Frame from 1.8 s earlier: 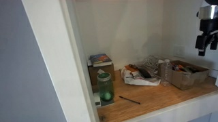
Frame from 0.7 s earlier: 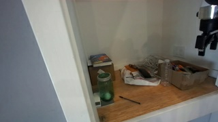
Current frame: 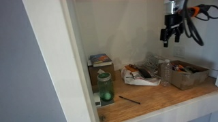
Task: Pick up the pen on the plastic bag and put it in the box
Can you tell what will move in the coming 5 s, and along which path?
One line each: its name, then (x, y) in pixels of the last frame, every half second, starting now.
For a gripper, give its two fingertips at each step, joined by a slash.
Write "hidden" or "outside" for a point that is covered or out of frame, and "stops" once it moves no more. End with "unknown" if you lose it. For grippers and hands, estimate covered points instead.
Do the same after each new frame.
small grey pen: (133, 75) (133, 75) (133, 75) (133, 75) (133, 75) (133, 75) (133, 75) (133, 75) (133, 76) (134, 74) (137, 64)
gripper: (177, 42)/(166, 47) (157, 49)/(147, 53) (147, 60)/(136, 62) (147, 60)/(136, 62) (143, 68)/(133, 70) (140, 71)/(130, 73) (138, 74)/(130, 75) (136, 76)/(131, 77) (134, 77)/(132, 77) (134, 75)/(133, 75) (137, 64)/(136, 64)

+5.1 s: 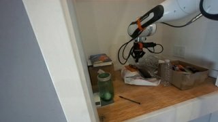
small grey pen: (137, 62) (145, 58) (148, 57) (155, 55) (164, 57) (170, 61) (173, 65) (173, 67) (173, 69) stops
gripper: (137, 62)/(136, 62) (146, 58)/(145, 58) (148, 57)/(147, 57) (154, 55)/(153, 55) (166, 56)/(165, 56) (171, 61)/(170, 61) (173, 64)/(172, 64) (172, 67)/(171, 67) (171, 70)/(171, 70) (171, 72)/(170, 72) (175, 70)/(170, 72)

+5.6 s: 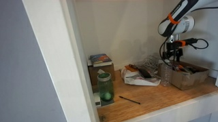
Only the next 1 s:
gripper: (178, 62)/(168, 65) (180, 52)/(169, 55) (180, 42)/(168, 45)

